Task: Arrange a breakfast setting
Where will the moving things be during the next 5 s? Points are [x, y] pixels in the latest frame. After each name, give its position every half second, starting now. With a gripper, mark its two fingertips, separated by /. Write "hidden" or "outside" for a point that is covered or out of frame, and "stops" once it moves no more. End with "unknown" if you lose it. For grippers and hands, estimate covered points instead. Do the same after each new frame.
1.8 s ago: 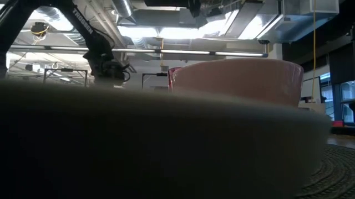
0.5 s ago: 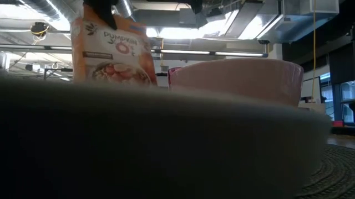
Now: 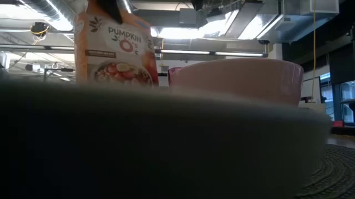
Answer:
orange Pumpkin O's cereal box: [116, 66] [122, 64] [125, 64] stops
left gripper: [121, 24]/[118, 24] [134, 16]/[130, 17] [141, 7]/[129, 9] outside outside outside outside outside outside outside [72, 56]/[66, 71]

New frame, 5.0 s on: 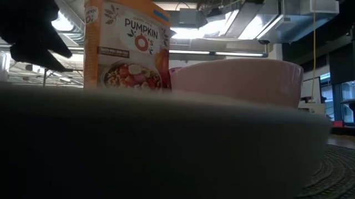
orange Pumpkin O's cereal box: [126, 64] [126, 64] [126, 64] [127, 64] [129, 65] [133, 66] [138, 68] [141, 69] [142, 70] [136, 68] [124, 64]
left gripper: [72, 56]/[66, 71] [84, 75]/[75, 82] [90, 87]/[80, 92] [105, 87]/[90, 92] [117, 88]/[100, 93] [123, 91]/[106, 95] [128, 94]/[111, 97] [129, 95]/[115, 98] [127, 95]/[119, 97] [119, 90]/[114, 91] [103, 83]/[99, 84]

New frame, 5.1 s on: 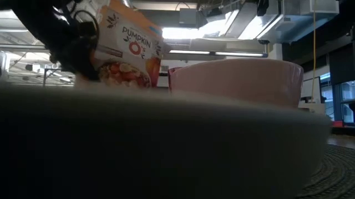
orange Pumpkin O's cereal box: [121, 63] [115, 60] [114, 59] [112, 59] [112, 34] [109, 8] [110, 6] [121, 15] [132, 23] [133, 34] [138, 38]
left gripper: [99, 81]/[96, 82] [88, 73]/[86, 74] [87, 74]/[84, 75] [82, 73]/[80, 74] [78, 41]/[76, 43] [72, 16]/[70, 19] outside outside [94, 22]/[92, 25] [91, 27]/[89, 30] [96, 30]/[94, 32]

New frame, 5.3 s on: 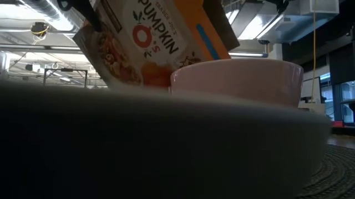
orange Pumpkin O's cereal box: [143, 40] [150, 35] [156, 30] [158, 29] [159, 27] [159, 24] [159, 21] [157, 19] [156, 18] [158, 17] [159, 17]
left gripper: [100, 32]/[98, 34] [108, 25]/[106, 28] [115, 20]/[112, 22] [118, 16]/[114, 19] [118, 14]/[115, 17] [119, 11]/[116, 14] [120, 8]/[116, 11] [121, 6]/[117, 9] [122, 5]/[118, 8] stops

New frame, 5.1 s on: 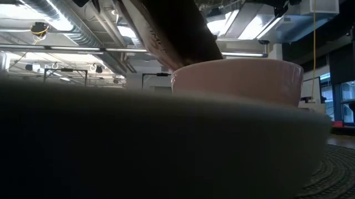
orange Pumpkin O's cereal box: [160, 17] [161, 17] [163, 17] [164, 17] [166, 17] [167, 18] [168, 19] [170, 19] [165, 17] [164, 14] [165, 13]
left gripper: [125, 6]/[121, 9] [127, 6]/[123, 9] [129, 6]/[125, 10] [130, 8]/[126, 11] [132, 9]/[128, 12] [134, 10]/[130, 14] [135, 11]/[131, 14] [136, 11]/[132, 14] [133, 6]/[129, 10] [131, 3]/[127, 6] [130, 2]/[126, 5]

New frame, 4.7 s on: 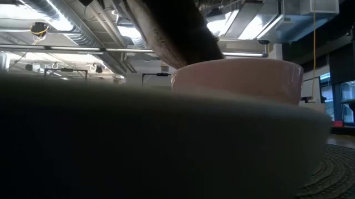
orange Pumpkin O's cereal box: [165, 14] [165, 12] [165, 11] [164, 10] [156, 13] [157, 13] [152, 12] [158, 12] [152, 8] [143, 3] [133, 1]
left gripper: [131, 2]/[127, 6] [130, 1]/[126, 4] [128, 1]/[124, 3] [128, 1]/[124, 3] outside outside [105, 14]/[102, 18] [117, 17]/[112, 20] outside outside outside

